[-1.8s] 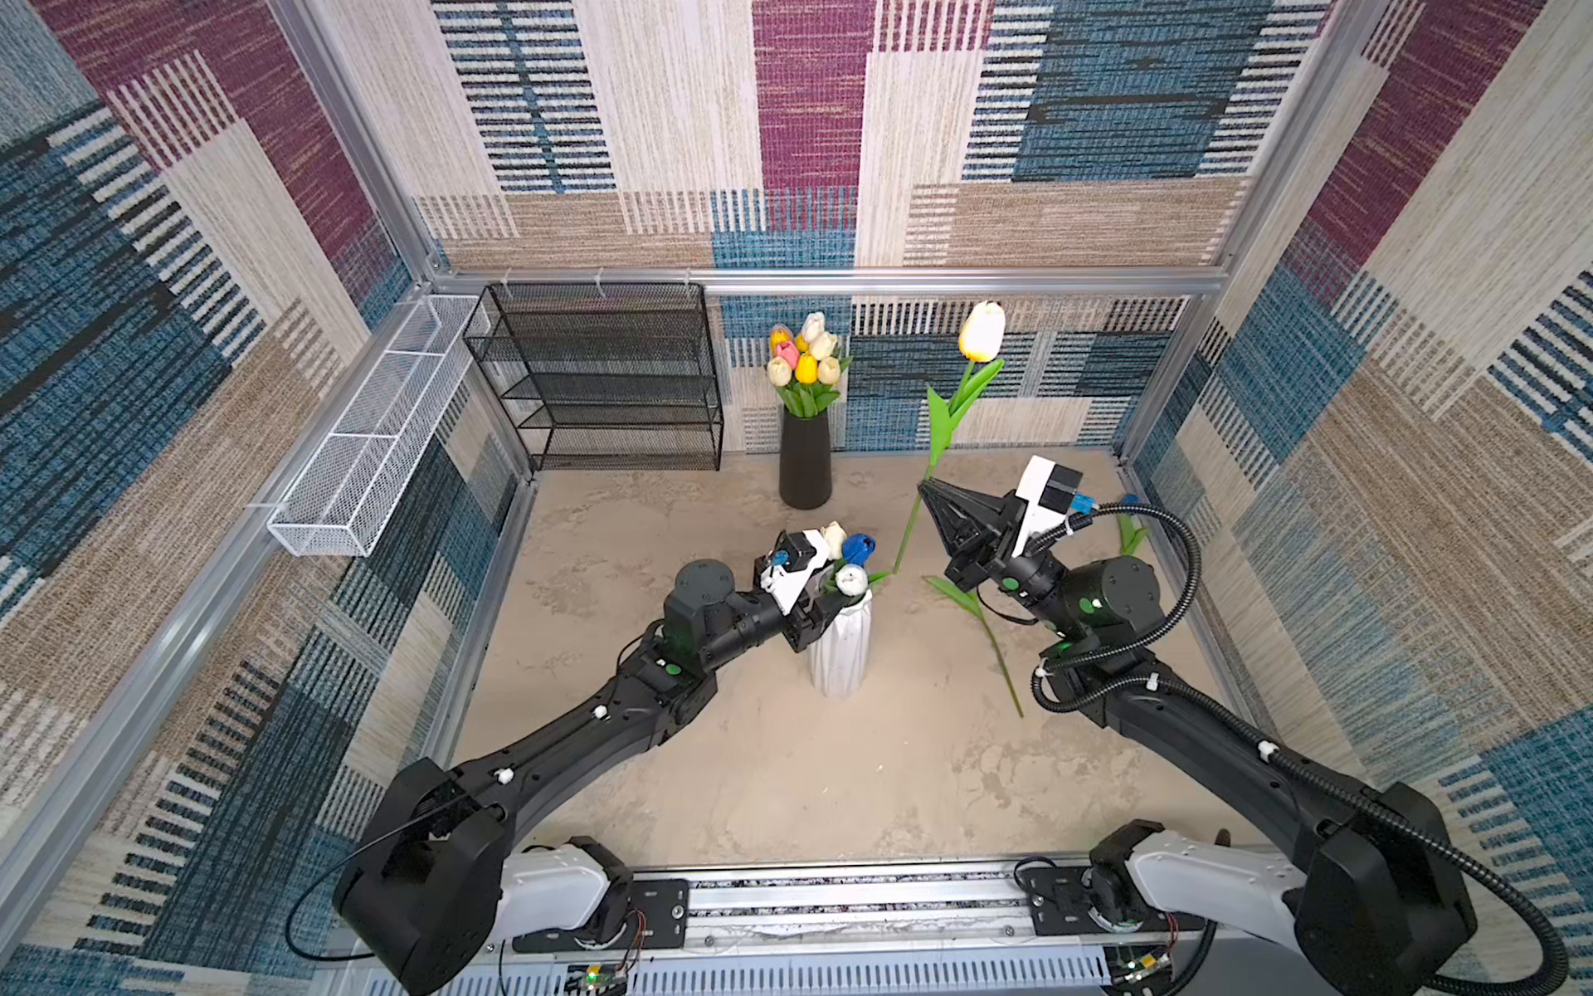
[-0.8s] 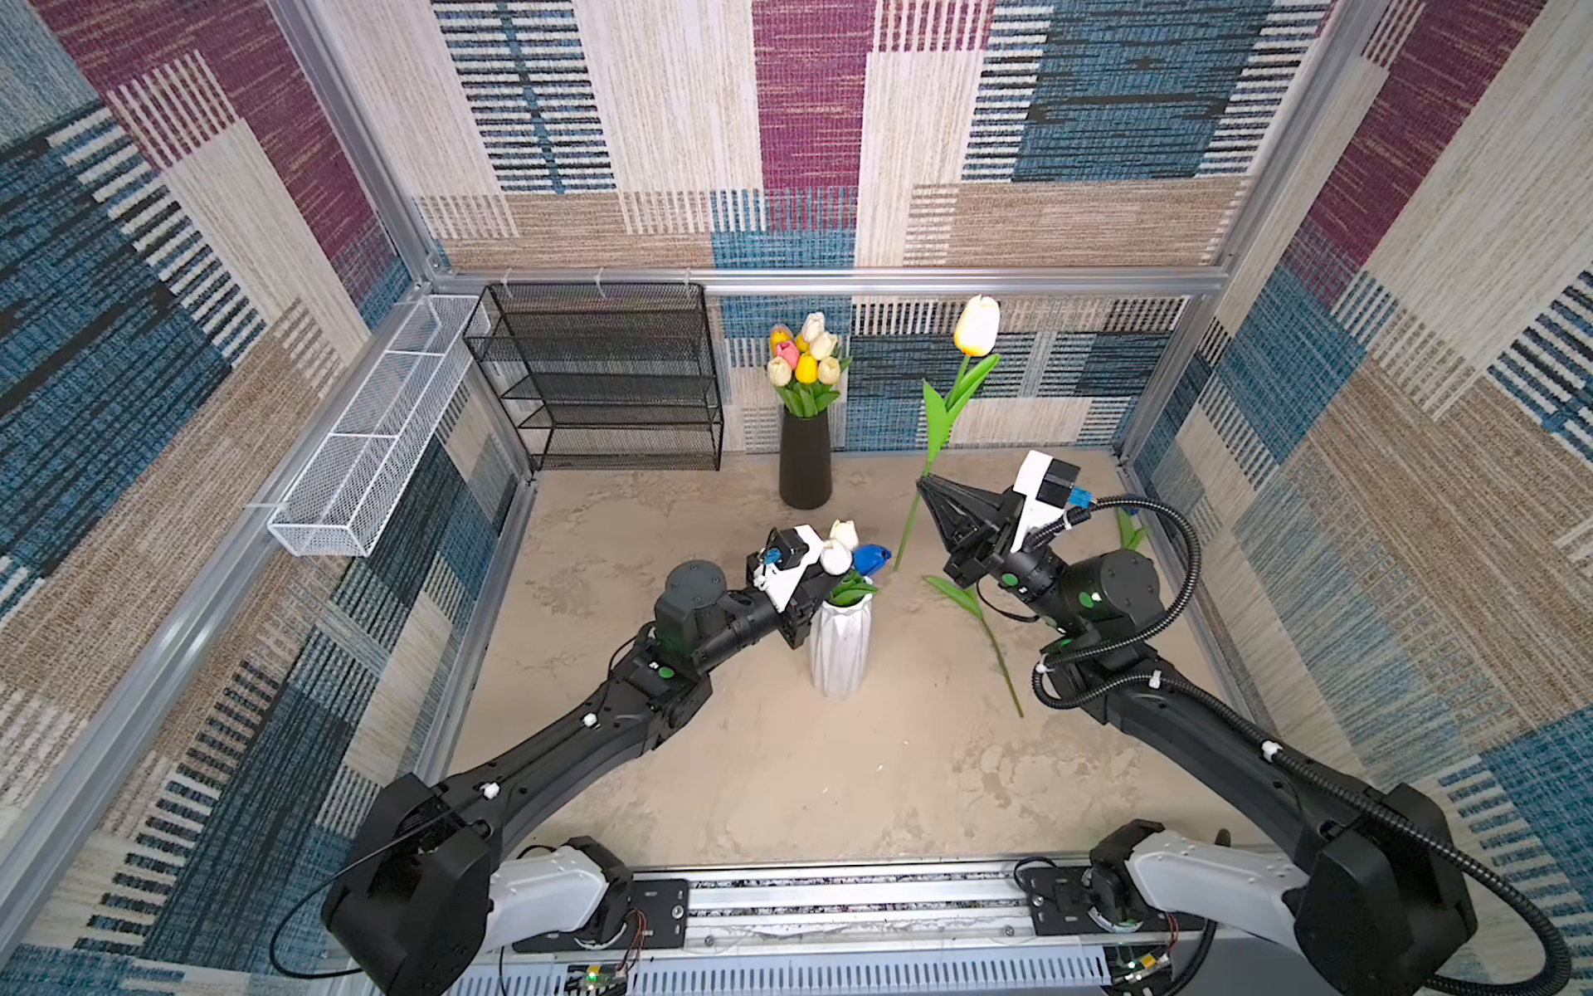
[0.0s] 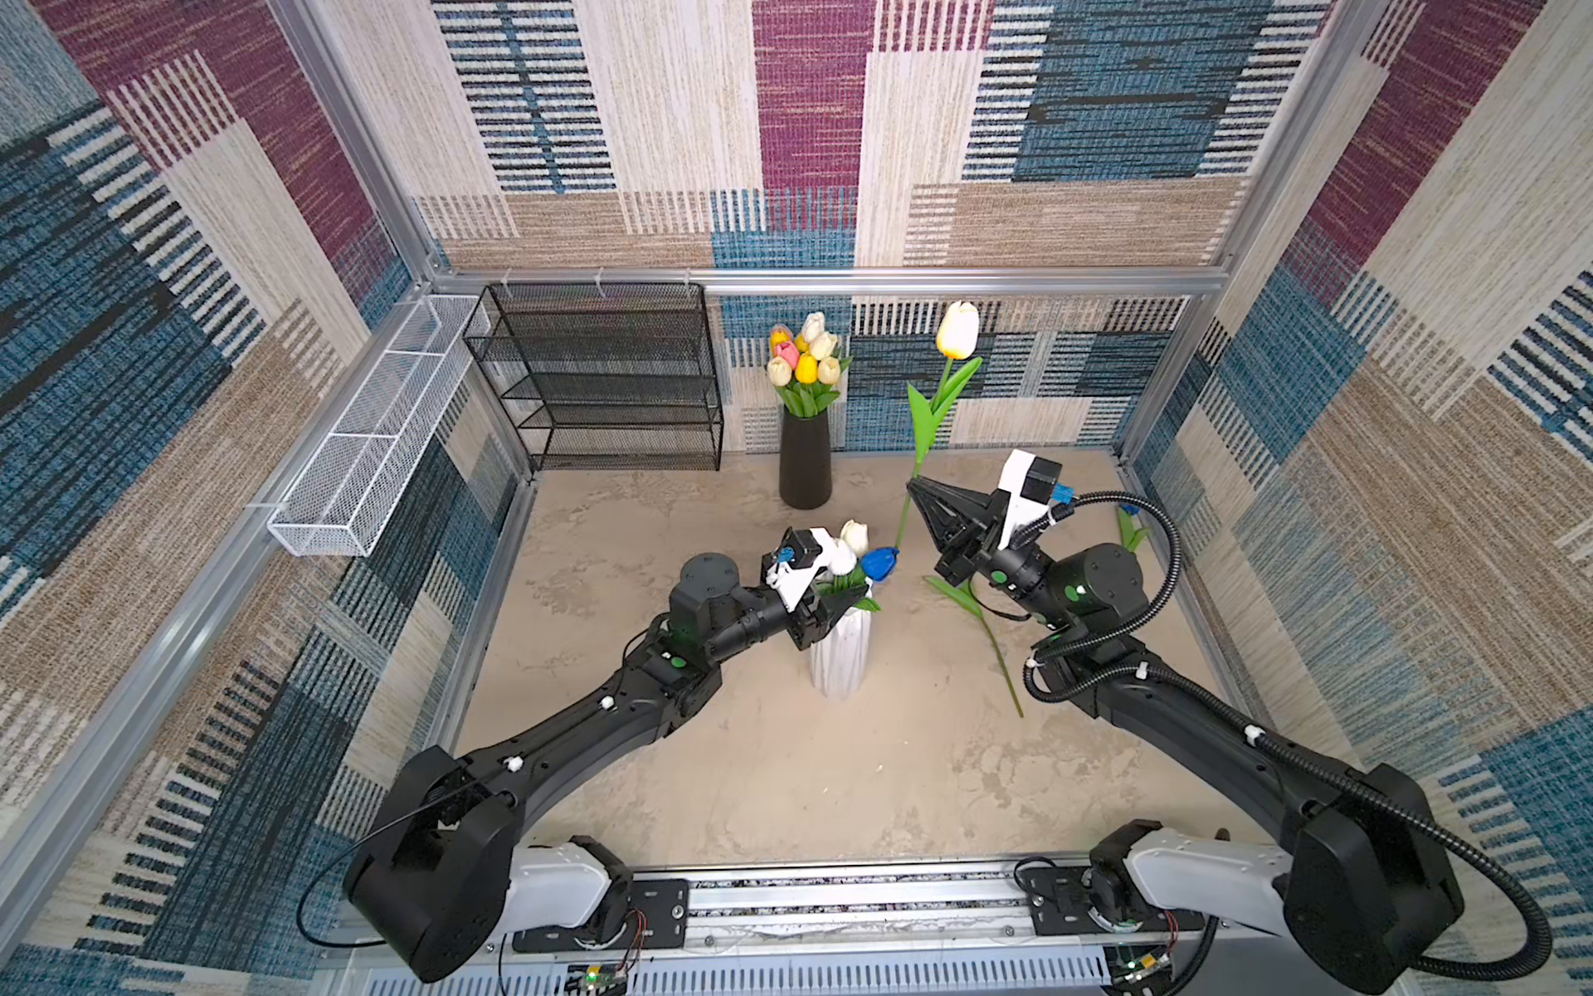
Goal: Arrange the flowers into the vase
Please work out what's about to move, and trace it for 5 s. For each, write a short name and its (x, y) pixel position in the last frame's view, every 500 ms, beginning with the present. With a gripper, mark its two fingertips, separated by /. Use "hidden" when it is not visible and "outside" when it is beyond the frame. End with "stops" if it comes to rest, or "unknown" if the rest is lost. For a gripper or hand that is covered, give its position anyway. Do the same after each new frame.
cream tulip with yellow base: (933, 426) (929, 428) (924, 429) (920, 429) (913, 421) (905, 420) (904, 426) (891, 451) (869, 503) (859, 549) (851, 585)
robot's left gripper: (844, 556)/(867, 589) (852, 554)/(868, 575) (842, 562)/(853, 575) (844, 563)/(848, 568) (841, 558)/(844, 562) stops
robot's right gripper: (911, 483)/(912, 482) (911, 484)/(912, 482) (909, 486)/(911, 485) (901, 486)/(903, 484) (899, 479)/(900, 477) (880, 475)/(881, 473) (881, 481)/(881, 479) (874, 506)/(875, 505) (864, 556)/(865, 554) (876, 553)/(896, 528) (942, 479)/(980, 465)

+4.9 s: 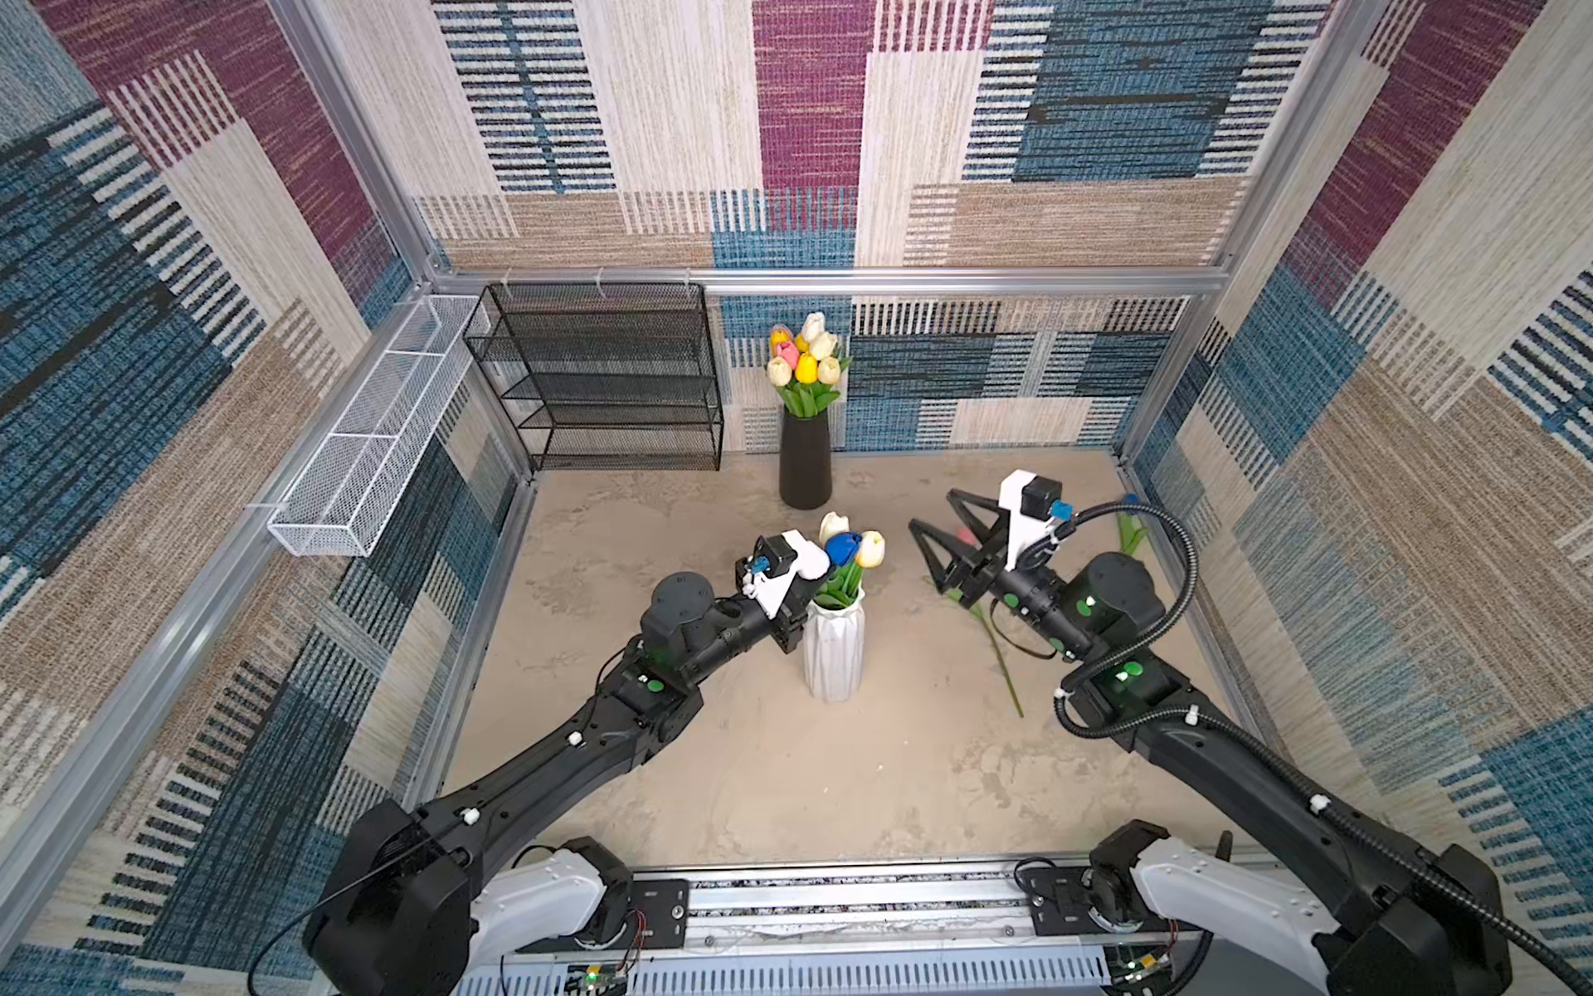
pink tulip: (981, 618) (981, 614) (981, 610) (986, 498) (969, 473) (943, 486) (911, 496) (874, 509) (868, 540) (872, 577) (854, 592)
robot's right gripper: (913, 521)/(950, 494) (970, 590)/(997, 591) (983, 617)/(988, 617) (977, 516)/(980, 516) (932, 520)/(932, 517) (900, 529)/(901, 525) (882, 530)/(883, 527) (856, 551)/(857, 547) (840, 579)/(846, 565) (847, 579)/(874, 536) (841, 562)/(875, 515)

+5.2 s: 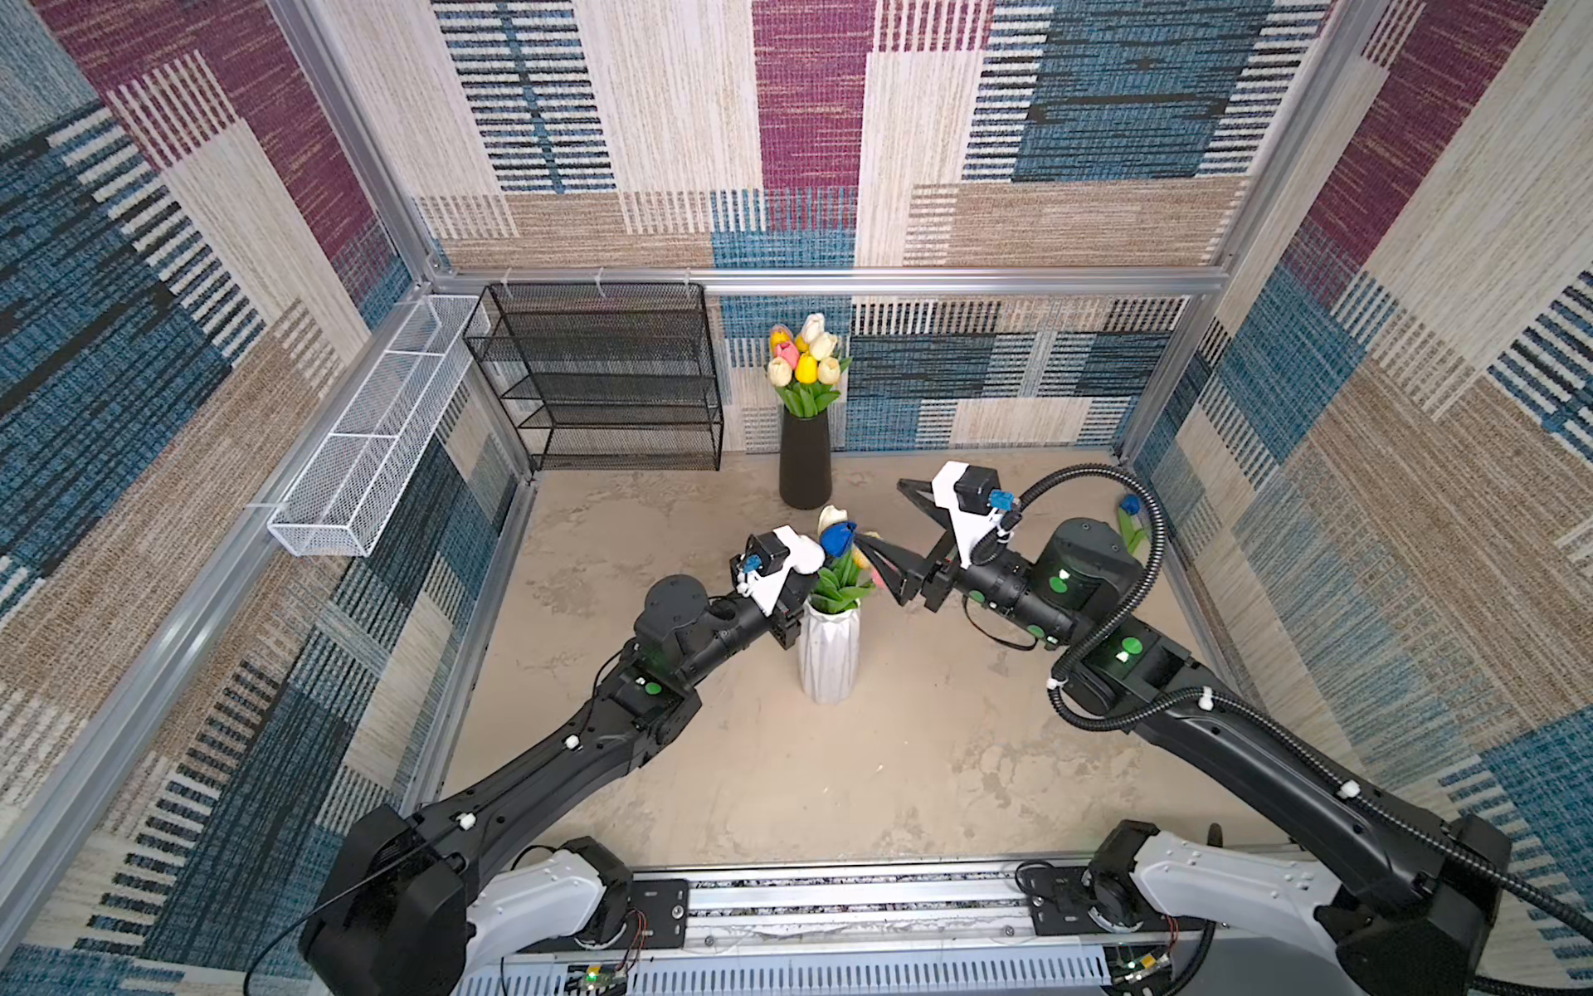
blue tulip with slim leaves: (1125, 555) (1125, 555) (1125, 555) (1123, 555) (1119, 557) (1072, 508) (979, 474) (904, 493) (841, 519) (832, 524) (829, 537)
robot's right gripper: (856, 536)/(898, 486) (1111, 464)/(1146, 474) (1149, 580)/(1183, 594) (1117, 569)/(1145, 580) (1122, 573)/(1124, 574) (1071, 537)/(1072, 538) (978, 494)/(979, 493) (896, 588)/(896, 585) (829, 546)/(831, 543) (827, 552)/(829, 550) (825, 562)/(827, 560)

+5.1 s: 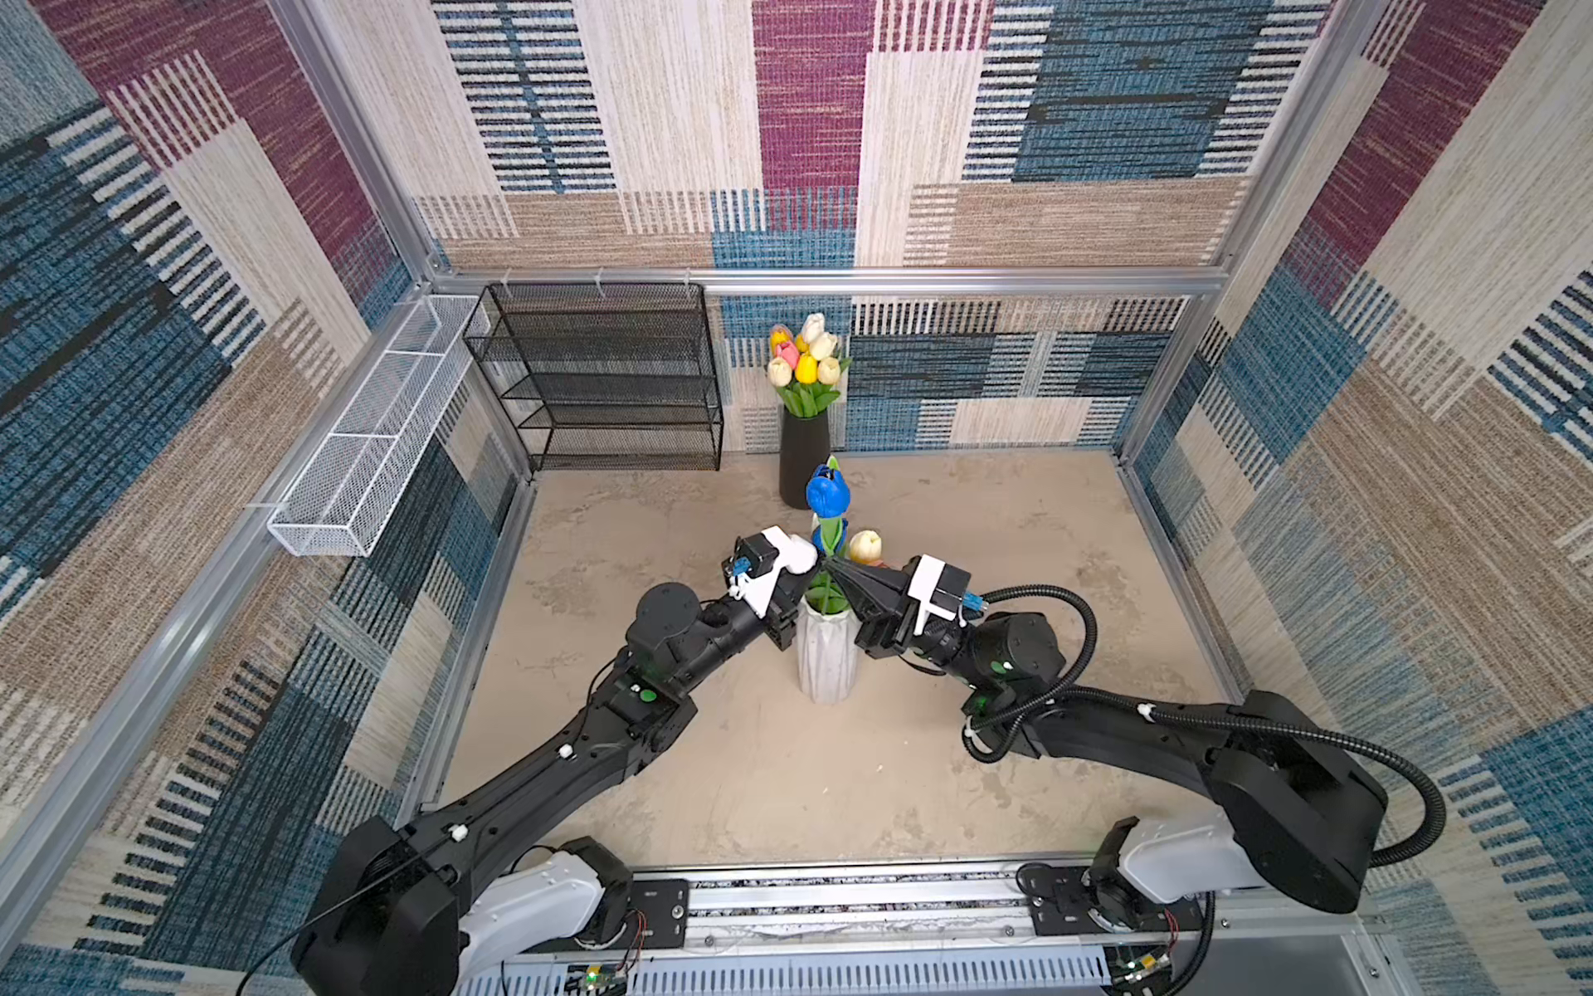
white ribbed vase: (826, 647) (826, 647) (826, 647) (826, 647) (826, 647) (826, 647) (826, 647) (826, 647) (826, 648) (824, 649) (793, 646)
cream tulip with yellow base: (846, 585) (844, 580) (844, 583) (844, 580) (841, 578) (841, 578) (841, 578) (841, 578) (840, 578) (835, 578) (785, 578)
pink tulip: (856, 598) (854, 595) (851, 595) (851, 593) (847, 595) (851, 593) (851, 593) (851, 593) (850, 592) (845, 591) (795, 585)
blue tulip with slim leaves: (829, 540) (824, 528) (816, 548) (806, 593) (823, 613) (831, 615) (831, 615) (831, 615) (829, 617) (824, 621) (782, 602)
blue tulip: (829, 580) (829, 580) (829, 580) (829, 583) (827, 586) (831, 588) (829, 588) (829, 588) (828, 589) (825, 592) (784, 589)
white tulip: (814, 588) (814, 588) (814, 588) (814, 588) (814, 591) (815, 594) (811, 598) (811, 598) (810, 599) (806, 601) (773, 591)
cream tulip: (826, 568) (826, 568) (826, 568) (826, 568) (824, 571) (824, 573) (824, 575) (824, 575) (822, 576) (818, 579) (776, 577)
robot's left gripper: (819, 552)/(823, 557) (819, 553)/(824, 558) (818, 554)/(823, 558) (819, 556)/(823, 560) (815, 559)/(820, 563) (810, 549)/(831, 572) (783, 557)/(816, 588) (747, 596)/(796, 646) (747, 650)/(796, 703) stops
robot's right gripper: (827, 562)/(828, 560) (825, 547)/(826, 544) (821, 575)/(822, 573) (814, 592)/(828, 566) (858, 585)/(879, 550) (901, 562)/(933, 529) (906, 543)/(946, 514) (894, 595)/(937, 549) (848, 648)/(877, 588) (811, 649)/(832, 587) (825, 612)/(838, 582)

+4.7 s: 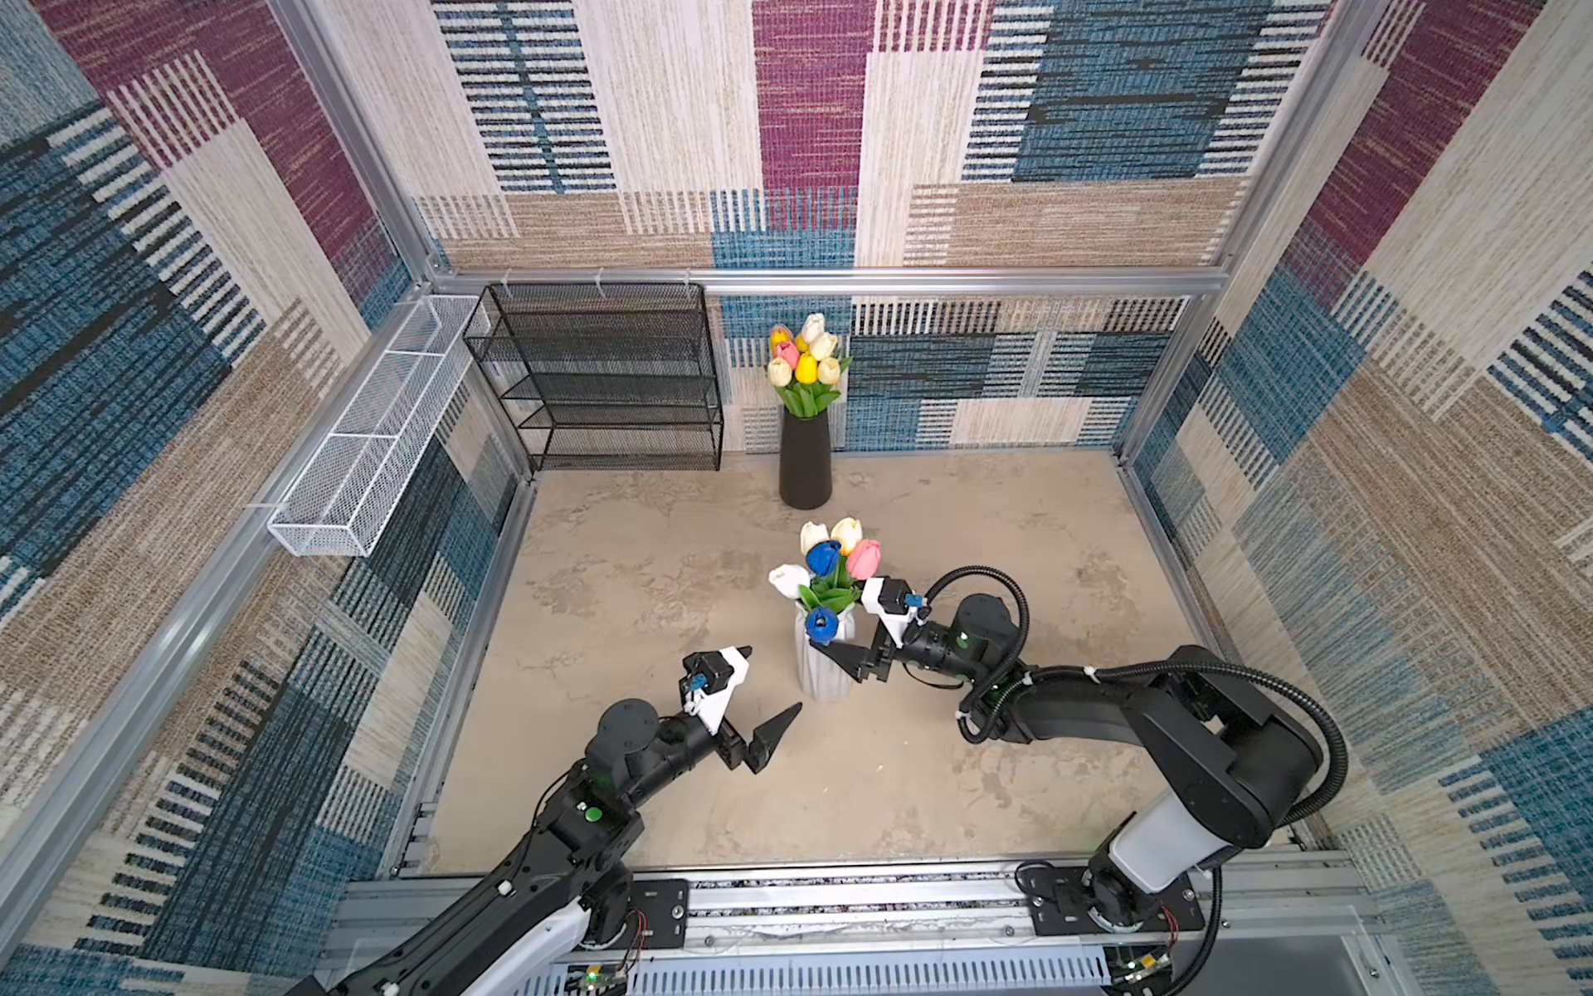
white ribbed vase: (824, 650) (772, 644) (719, 637) (719, 637) (722, 637) (717, 645) (710, 655) (724, 651) (761, 564) (765, 498) (738, 504)
cream tulip with yellow base: (834, 578) (753, 578) (672, 578) hidden hidden hidden (672, 565) (693, 548) (740, 476) (745, 429) (714, 436)
pink tulip: (844, 590) (763, 581) (682, 573) hidden hidden hidden hidden (729, 525) (754, 464) (757, 416) (724, 425)
blue tulip with slim leaves: (821, 622) (755, 589) (689, 555) (689, 555) hidden (694, 558) (694, 554) (720, 520) (767, 428) (769, 378) (736, 391)
blue tulip: (824, 593) (757, 586) (689, 580) hidden hidden hidden hidden (729, 538) (757, 477) (762, 426) (730, 432)
white tulip: (804, 603) (753, 583) (702, 563) (702, 563) hidden (707, 565) (705, 564) (731, 540) (779, 465) (782, 418) (749, 423)
cream tulip: (816, 580) (749, 575) (682, 570) hidden hidden hidden hidden (724, 555) (752, 494) (758, 444) (728, 450)
robot's left gripper: (751, 651)/(799, 705) (745, 633)/(798, 683) (624, 551)/(692, 544) (665, 599)/(723, 582) (680, 615)/(736, 597) (686, 613)/(732, 596) (674, 619)/(722, 603) (688, 592)/(744, 594) (749, 488)/(801, 511) (730, 434)/(780, 449) (715, 449)/(764, 461)
robot's right gripper: (811, 641)/(829, 589) (835, 597)/(851, 566) (849, 582)/(872, 545) (864, 594)/(899, 548) (877, 605)/(916, 555) (889, 604)/(932, 556) (894, 605)/(938, 559) (900, 607)/(946, 561) (905, 605)/(953, 560) stops

